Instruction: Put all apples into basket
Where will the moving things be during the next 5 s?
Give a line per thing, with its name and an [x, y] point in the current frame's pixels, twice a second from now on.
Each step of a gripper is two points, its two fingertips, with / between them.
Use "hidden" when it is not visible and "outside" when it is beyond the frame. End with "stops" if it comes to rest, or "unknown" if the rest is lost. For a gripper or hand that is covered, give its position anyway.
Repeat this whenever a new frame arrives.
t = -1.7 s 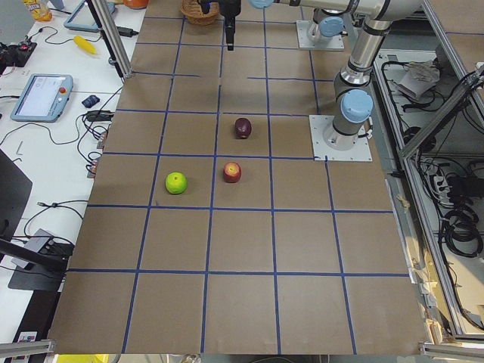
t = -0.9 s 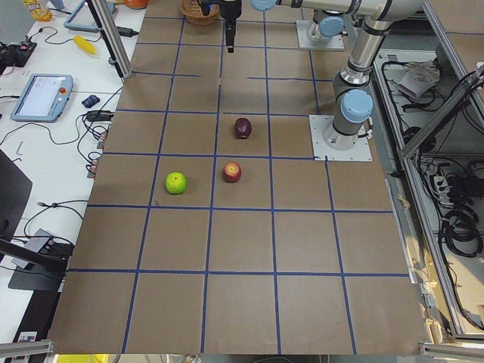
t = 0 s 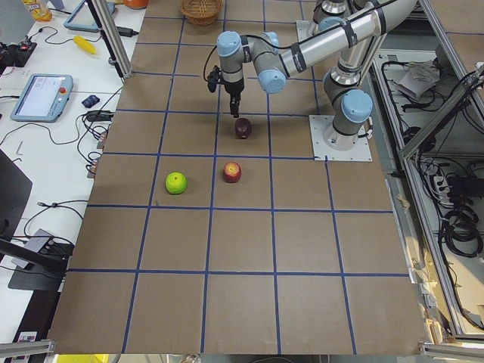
dark red apple: [243, 128] [243, 128] [243, 128] [240, 121] [235, 111] [232, 99] [227, 78] [225, 74] stops
robot's left gripper: [237, 118]/[239, 102] [237, 129]/[239, 113] [242, 137]/[243, 121] [245, 141]/[246, 126] [237, 126]/[235, 111] [231, 86]/[226, 73] [230, 80]/[224, 67] [224, 79]/[217, 65] [219, 98]/[215, 83] [224, 140]/[226, 124] [225, 172]/[231, 155]
robot's right gripper: outside outside outside outside outside outside outside [226, 1]/outside [221, 9]/outside [223, 34]/[221, 25] [228, 58]/[223, 47]

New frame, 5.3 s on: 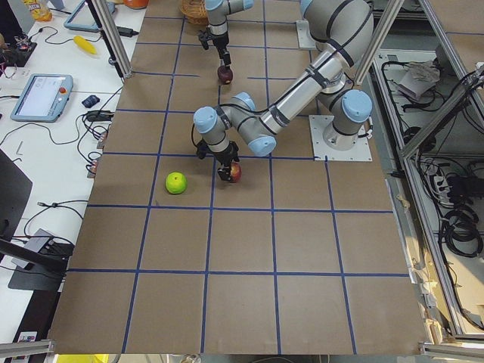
dark red apple: [225, 74] [225, 74] [225, 73] hidden hidden hidden [203, 1] hidden hidden hidden hidden
red-yellow apple: [232, 172] [232, 168] [226, 146] [224, 110] [222, 97] [220, 85] [219, 76] hidden hidden hidden hidden
robot's left gripper: [231, 180]/[237, 162] [234, 180]/[239, 164] [231, 158]/[232, 143] [230, 117]/[226, 104] [230, 99]/[225, 88] [227, 84]/[220, 73] [225, 81]/[219, 70] [223, 82]/[215, 70] [217, 96]/[212, 82] [208, 125]/[209, 110] [191, 169]/[196, 151]
robot's right gripper: [228, 69]/[223, 59] [229, 78]/[223, 68] [230, 80]/[224, 70] [230, 79]/[224, 69] [224, 65]/[220, 56] [211, 29]/[210, 20] outside outside outside outside outside

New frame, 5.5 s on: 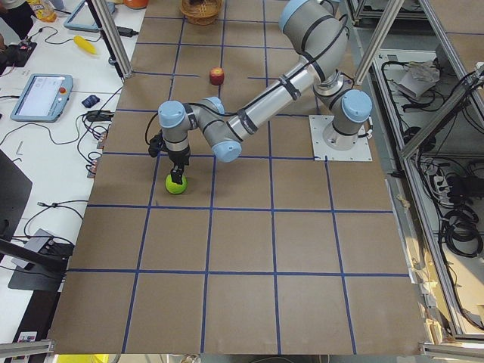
red-yellow apple: [217, 76] [217, 75] [214, 70] [212, 65] [210, 62] hidden hidden hidden hidden hidden hidden
green apple: [176, 183] [178, 181] [187, 167] [197, 152] [206, 135] [211, 110] [215, 89] [216, 78] [217, 70] stops
robot's left gripper: [179, 185]/[185, 167] [171, 192]/[177, 174] [173, 190]/[179, 174] [186, 174]/[190, 158] [207, 145]/[208, 129] [216, 117]/[214, 103] [216, 96]/[212, 84] [217, 87]/[214, 75] [217, 74]/[214, 62] [218, 72]/[216, 60] [217, 63]/[215, 50]
robot's right gripper: outside [197, 9]/[193, 0] [198, 38]/[198, 28] [206, 65]/[207, 54] [215, 77]/[217, 66] [219, 84]/[221, 73] [212, 76]/[215, 68] [198, 38]/[201, 29] [195, 5]/outside [201, 4]/outside [207, 7]/outside

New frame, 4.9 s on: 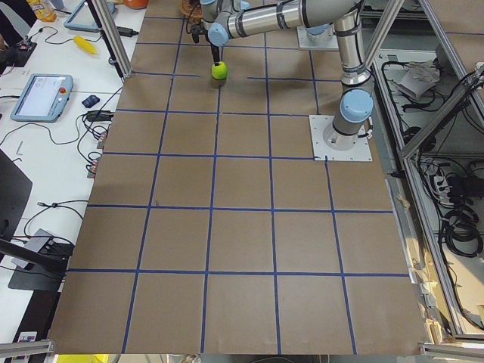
robot's left gripper: [217, 66]/[215, 53] [220, 52]/[218, 38] [228, 45]/[227, 30] [230, 47]/[228, 33] [227, 53]/[226, 39] stops
robot's right gripper: [206, 7]/outside outside [203, 10]/[203, 1] [207, 48]/[208, 38] [212, 71]/[215, 60] [218, 75]/[221, 64] [221, 77]/[224, 67] [221, 77]/[223, 68] [209, 59]/[211, 49] [197, 16]/[198, 8] [203, 4]/outside

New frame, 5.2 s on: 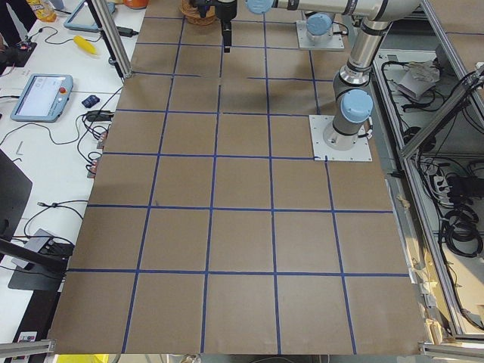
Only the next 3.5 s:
robot's right gripper: [204, 6]/outside [205, 9]/[206, 2] [204, 6]/outside outside outside outside stops

